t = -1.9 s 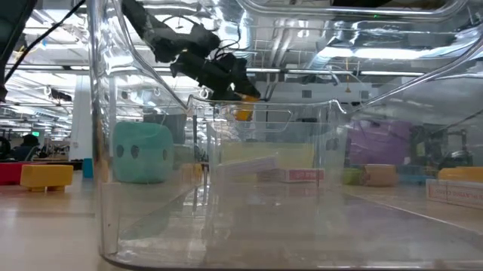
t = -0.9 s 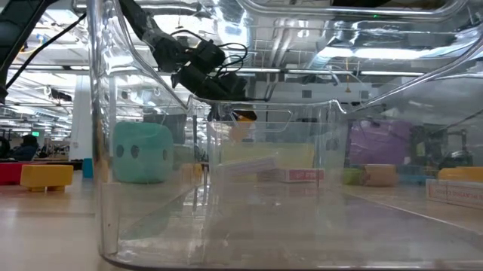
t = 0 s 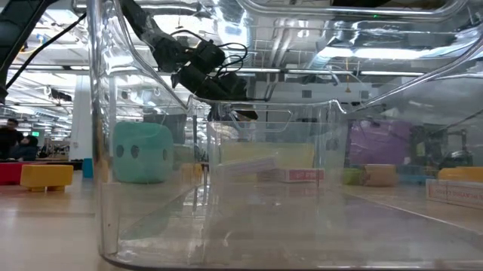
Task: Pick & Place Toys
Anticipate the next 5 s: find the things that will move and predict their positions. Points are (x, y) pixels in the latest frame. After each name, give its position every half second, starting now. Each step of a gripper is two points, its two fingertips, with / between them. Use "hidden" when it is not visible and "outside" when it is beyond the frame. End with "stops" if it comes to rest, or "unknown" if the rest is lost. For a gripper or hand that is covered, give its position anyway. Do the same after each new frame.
robot's left gripper: (244, 126)/(256, 118) (241, 107)/(249, 100) (202, 79)/(198, 69) (189, 111)/(178, 108) (191, 152)/(184, 156) (195, 150)/(192, 152) (194, 151)/(198, 148) (188, 148)/(190, 146) (188, 174)/(188, 175) stops

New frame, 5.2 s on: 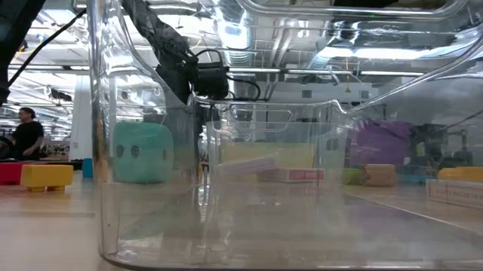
small orange toy block: (191, 173) (195, 128) (207, 98) (239, 116) (251, 122) hidden hidden hidden hidden hidden hidden
clear plastic bin: (287, 139) (287, 139) (287, 139) (287, 139) (287, 139) (287, 139) (295, 139) (303, 139) stops
robot's left gripper: (189, 174)/(188, 175) (199, 131)/(200, 130) (208, 99)/(210, 96) (241, 118)/(245, 117) (256, 111)/(260, 107) (238, 131)/(241, 126) (240, 136)/(244, 132) (233, 141)/(237, 137) (234, 141)/(238, 137) stops

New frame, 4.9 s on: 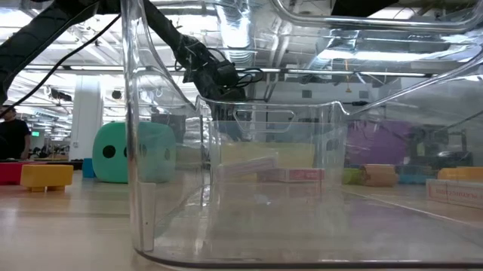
robot's left gripper: (237, 141)/(241, 136) (237, 134)/(241, 129) (216, 92)/(216, 82) (178, 44)/(170, 27) (101, 6)/outside (55, 7)/outside (90, 44)/(38, 22) (85, 125)/(18, 122) (81, 145)/(11, 147) (78, 161)/(14, 166) (78, 177)/(14, 186)
robot's right gripper: (330, 19)/(343, 22) (330, 19)/(343, 22) (330, 19)/(343, 22) (334, 34)/(347, 34) (332, 39)/(345, 39) (332, 33)/(344, 34) stops

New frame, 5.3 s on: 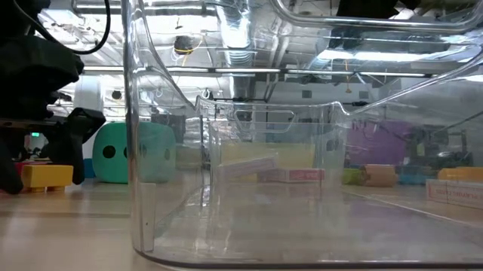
yellow two-stud toy block: (47, 178) (47, 178) (75, 75) (130, 6) (205, 18) hidden hidden hidden hidden hidden hidden
robot's left gripper: (77, 181)/(14, 190) (62, 184)/(31, 188) (91, 97)/(62, 89) outside (223, 16)/(222, 9) (247, 87)/(248, 83) (247, 126)/(248, 123) (247, 136)/(247, 134) (249, 136)/(249, 134) (243, 139)/(244, 138) (244, 129)/(244, 128)

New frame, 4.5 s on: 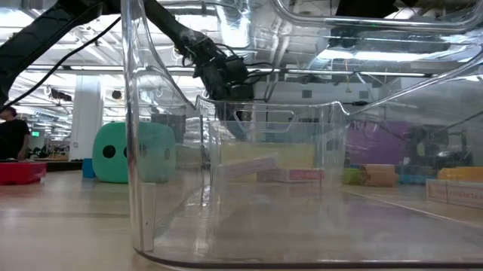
robot's left gripper: (243, 139)/(244, 138) (244, 126)/(244, 125) (212, 51)/(208, 44) (134, 32)/(118, 18) (34, 125)/outside (44, 153)/outside outside outside outside outside outside

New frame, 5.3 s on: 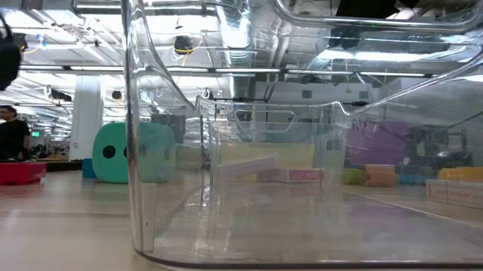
large yellow-orange toy block: hidden hidden (153, 15) (229, 50) (248, 100) (250, 118) (250, 126) (251, 127) (252, 126) (255, 84) (248, 25)
robot's left gripper: outside outside (160, 28)/(151, 1) (232, 55)/(231, 47) (249, 106)/(247, 107) (251, 124)/(248, 126) (245, 125)/(242, 129) (249, 128)/(245, 131) (252, 126)/(249, 130) (255, 82)/(251, 80) (246, 20)/(238, 19)
robot's right gripper: (332, 31)/(344, 34) (332, 31)/(344, 34) (333, 32)/(345, 34) (333, 32)/(344, 34) (332, 32)/(344, 34) (332, 32)/(343, 34) (330, 35)/(342, 37) (329, 35)/(341, 37) (328, 35)/(340, 36) (320, 23)/(332, 23) (296, 1)/(315, 6)

